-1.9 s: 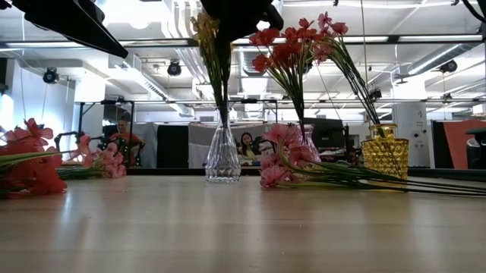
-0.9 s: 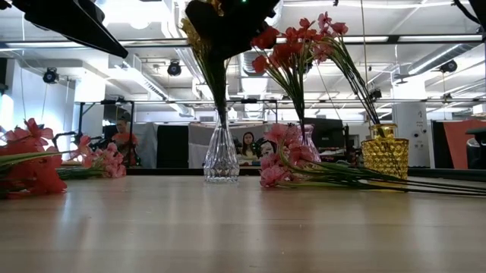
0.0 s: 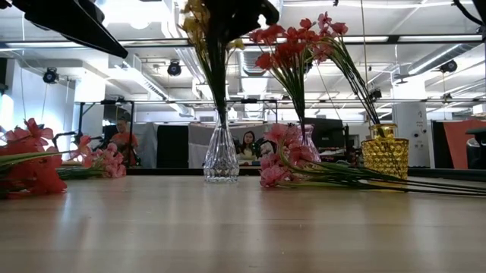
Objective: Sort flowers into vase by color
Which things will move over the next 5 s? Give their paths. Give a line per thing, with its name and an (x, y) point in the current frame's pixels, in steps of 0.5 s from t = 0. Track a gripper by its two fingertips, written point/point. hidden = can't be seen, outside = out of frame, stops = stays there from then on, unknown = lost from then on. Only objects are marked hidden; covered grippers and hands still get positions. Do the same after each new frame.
red flower bunch: (24, 159) (24, 159) (24, 159) (24, 159) (24, 159) (24, 159) (52, 90) (72, 33) (58, 22) (45, 11) (66, 6)
robot's left gripper: (124, 54)/(114, 48) (120, 57)/(110, 47) (75, 83)/(62, 60) (20, 95)/(5, 68) outside outside outside outside outside outside outside
robot's right gripper: (210, 42)/(223, 44) (234, 8)/(244, 11) (295, 1)/(294, 11) outside outside/(340, 13) outside/(345, 7) outside/(344, 6) outside outside outside outside

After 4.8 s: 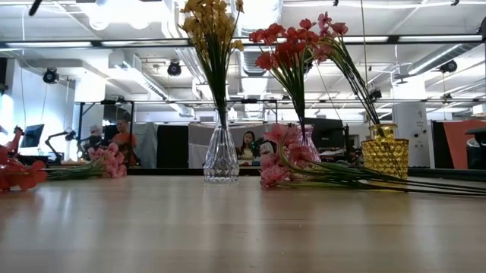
red flower bunch: (37, 5) (109, 8) (141, 14) (157, 16) (172, 18) (197, 17) (258, 12) (302, 17) (317, 25) (311, 27) (315, 27)
robot's right gripper: outside outside outside outside outside outside outside outside (304, 11)/(304, 11) (296, 12)/(296, 12) (303, 10)/(303, 10)

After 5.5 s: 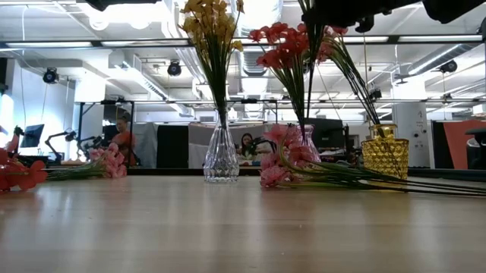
red flower bunch: (314, 32) (314, 37) (313, 42) (313, 44) (311, 50) (308, 55) (311, 65) stops
robot's left gripper: outside outside outside outside outside outside outside (144, 14)/outside (135, 43)/(128, 33) (129, 33)/(123, 17) (120, 41)/(117, 27)
robot's right gripper: (303, 20)/(303, 20) (303, 28)/(303, 28) (302, 32)/(303, 32) (302, 34)/(303, 34) (299, 35)/(308, 39) (290, 37)/(306, 44) (292, 32)/(311, 40) outside/(310, 0) outside outside/(334, 4) (454, 0)/(442, 23)

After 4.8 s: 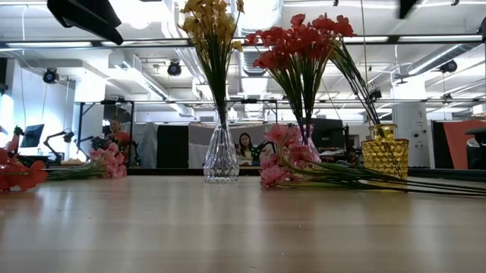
pink flower bunch: (330, 168) (330, 168) (330, 168) (330, 168) (330, 168) (330, 168) (328, 167) (317, 144) (341, 51) (340, 24) (296, 10)
robot's left gripper: (120, 41)/(117, 26) (120, 42)/(116, 27) (120, 42)/(117, 28) (120, 42)/(118, 28) (122, 41)/(119, 27) (122, 40)/(120, 27) (123, 40)/(121, 27) (123, 40)/(121, 27) (131, 34)/(129, 20) (161, 3)/outside outside
robot's right gripper: outside/(395, 15) (462, 0)/(449, 23) (440, 35)/(431, 49) (414, 111)/(410, 110) (387, 159)/(388, 150) (368, 179)/(373, 171) (369, 179)/(371, 177) (361, 145)/(361, 145) (327, 32)/(327, 32) outside outside

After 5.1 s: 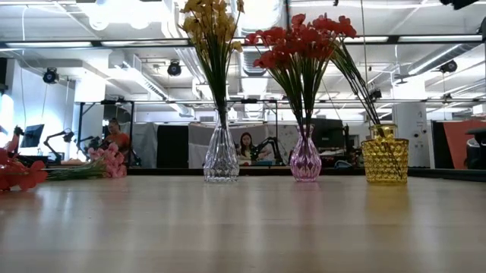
pink flower bunch: (287, 8) (257, 6) (227, 5) (203, 8) (197, 10) (199, 11) (201, 11) (218, 14) (325, 17) (350, 20) (364, 21)
robot's left gripper: outside outside outside outside outside outside outside outside (180, 3)/outside stops
robot's right gripper: outside outside outside outside outside outside outside outside (312, 7)/(312, 7) (329, 16)/(329, 16) (344, 10)/(344, 11)

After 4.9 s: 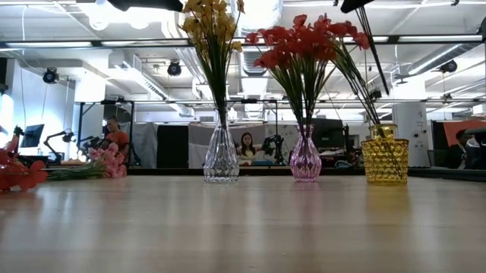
pink flower bunch: (364, 20) (368, 24) (370, 35) (370, 42) (370, 44) (364, 52) (354, 57) (352, 60) stops
robot's left gripper: (179, 6)/outside (178, 8)/outside (178, 8)/outside (178, 8)/outside (178, 8)/outside (178, 8)/outside (178, 8)/outside (177, 9)/outside (146, 35)/(141, 7) outside outside
robot's right gripper: (342, 13)/(342, 13) (351, 19)/(351, 19) (356, 39)/(356, 39) (357, 50)/(357, 50) (357, 53)/(358, 53) (351, 49)/(362, 52) (344, 36)/(361, 42) (344, 30)/(362, 38) (353, 24)/(370, 34) (395, 41)/(413, 49) (417, 49)/(431, 54)

